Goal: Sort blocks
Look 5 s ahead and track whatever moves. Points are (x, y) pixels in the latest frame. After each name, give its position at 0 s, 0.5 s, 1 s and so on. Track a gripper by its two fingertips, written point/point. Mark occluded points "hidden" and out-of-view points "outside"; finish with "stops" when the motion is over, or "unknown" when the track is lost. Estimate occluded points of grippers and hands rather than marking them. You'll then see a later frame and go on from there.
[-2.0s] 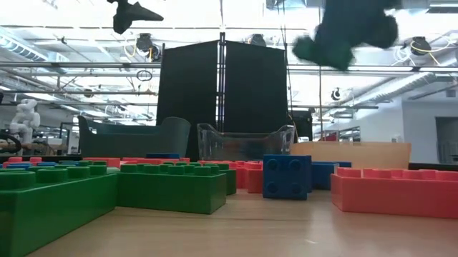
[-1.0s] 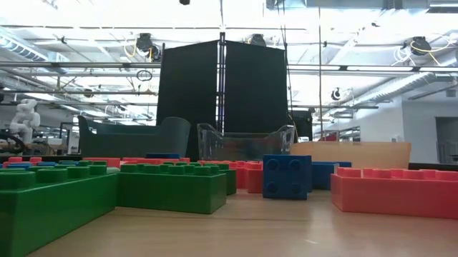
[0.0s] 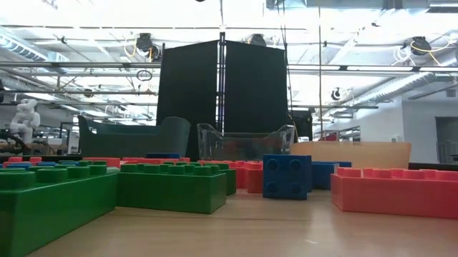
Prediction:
green block: hidden hidden hidden hidden hidden hidden (188, 60) (155, 100) hidden hidden hidden
robot's left gripper: outside outside outside outside outside outside (172, 81)/(180, 78) (159, 109)/(167, 108) (158, 121)/(171, 120) (156, 41)/(164, 25) (132, 16)/outside
robot's right gripper: outside outside outside outside outside outside outside/(248, 2) outside/(250, 7) outside/(257, 18) (229, 2)/(240, 57) (356, 36)/(338, 96)

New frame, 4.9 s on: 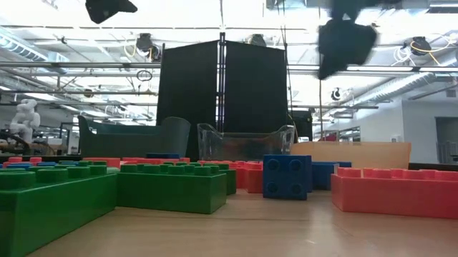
green block: (77, 173) (77, 173) (77, 173) (77, 173) (77, 173) (76, 172) (131, 112) (154, 77) (154, 102) hidden hidden
robot's left gripper: (137, 11)/outside (126, 75)/(96, 65) (120, 133)/(70, 140) (102, 155)/(33, 161) (100, 171)/(39, 178) (79, 199)/(41, 205) (127, 124)/(114, 124) (152, 73)/(156, 75) (149, 104)/(155, 105) (147, 122)/(157, 125) (173, 95)/(180, 83)
robot's right gripper: (328, 36)/(317, 93) (381, 16)/(359, 88) outside/(378, 83) (401, 1)/(378, 84) (403, 4)/(379, 85) (402, 5)/(380, 86) (381, 14)/(367, 86) (355, 22)/(353, 86) (339, 28)/(344, 87) (340, 27)/(345, 87) (362, 27)/(356, 87)

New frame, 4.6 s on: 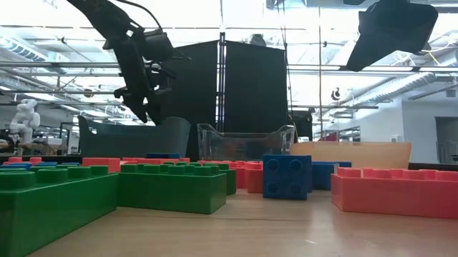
green block: (198, 178) (198, 178) (198, 178) (199, 178) (201, 178) (202, 178) (207, 147) (191, 90) (161, 79) (146, 105) hidden
robot's left gripper: (146, 122)/(158, 125) (176, 79)/(177, 63) (173, 70)/(148, 57) (183, 131)/(143, 129) (190, 178)/(146, 187) (196, 191)/(167, 197) (193, 179)/(179, 181) (191, 84)/(189, 80) (150, 77)/(157, 79) (142, 111)/(149, 110) (132, 123)/(143, 122)
robot's right gripper: (340, 27)/(345, 87) (375, 34)/(365, 91) (388, 43)/(375, 96) (389, 40)/(378, 95) (390, 40)/(379, 95) (391, 40)/(380, 95) (388, 40)/(379, 96) (387, 42)/(379, 96) (370, 43)/(368, 94) stops

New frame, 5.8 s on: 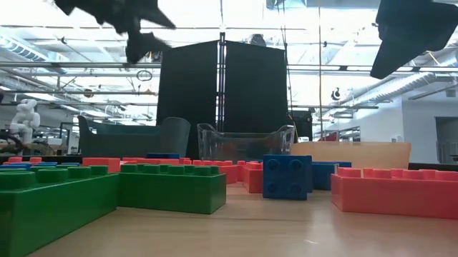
green block: (170, 189) (170, 189) (170, 189) (170, 189) (170, 189) (178, 180) (190, 163) (198, 126) (181, 34) (150, 73) (147, 107)
green block: (46, 208) (46, 208) (46, 208) (46, 208) (46, 208) (145, 213) (311, 222) (444, 228) stops
robot's left gripper: (175, 50)/(176, 28) (178, 23)/outside (200, 61)/(181, 29) (195, 143)/(165, 136) (186, 160)/(145, 157) (176, 196)/(126, 200) (152, 214)/(129, 220) (199, 128)/(191, 128) (170, 38)/(176, 38) (147, 79)/(153, 80) (138, 122)/(145, 123)
robot's right gripper: (374, 48)/(371, 96) (366, 51)/(364, 95) (365, 49)/(363, 94) (365, 47)/(363, 94) (365, 47)/(363, 93) (366, 49)/(363, 94) (367, 50)/(365, 95) (367, 51)/(365, 95) (367, 52)/(364, 95) (359, 51)/(360, 94) (351, 50)/(358, 93)

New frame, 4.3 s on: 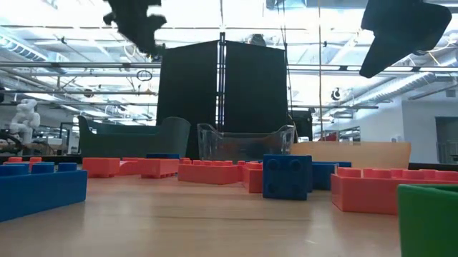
green block: (152, 51) (147, 107) hidden hidden hidden hidden hidden hidden hidden hidden hidden
green block: (444, 228) (444, 228) (444, 228) (444, 228) (444, 228) (444, 228) (444, 228) (444, 228) (444, 228) (287, 198) (224, 186)
robot's left gripper: (149, 54)/(155, 56) (143, 111)/(150, 112) (137, 122)/(150, 124) (169, 99)/(178, 85) (178, 32)/outside (172, 20)/outside (168, 15)/outside (159, 18)/outside (159, 19)/outside (154, 26)/outside (152, 31)/outside
robot's right gripper: (360, 52)/(360, 94) (356, 50)/(361, 94) (344, 50)/(352, 91) (347, 16)/(336, 78) outside outside outside/(399, 60) outside outside outside (266, 21)/(266, 21)

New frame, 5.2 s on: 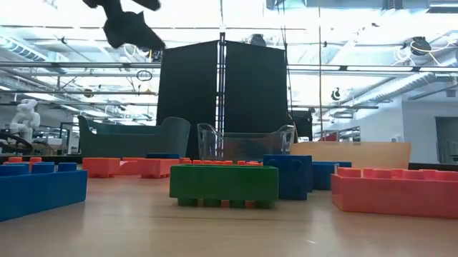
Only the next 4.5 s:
green block: (224, 186) (224, 186) (224, 186) (224, 186) (224, 186) (214, 101) (188, 51) (149, 53) hidden hidden
robot's left gripper: (164, 48)/(160, 10) (201, 84)/(193, 56) (192, 144)/(180, 144) (213, 141)/(198, 138) (216, 210)/(209, 231) (213, 184)/(211, 184) (179, 37)/(184, 35) (145, 62)/(150, 64) (151, 106)/(156, 106) (140, 133)/(146, 132)

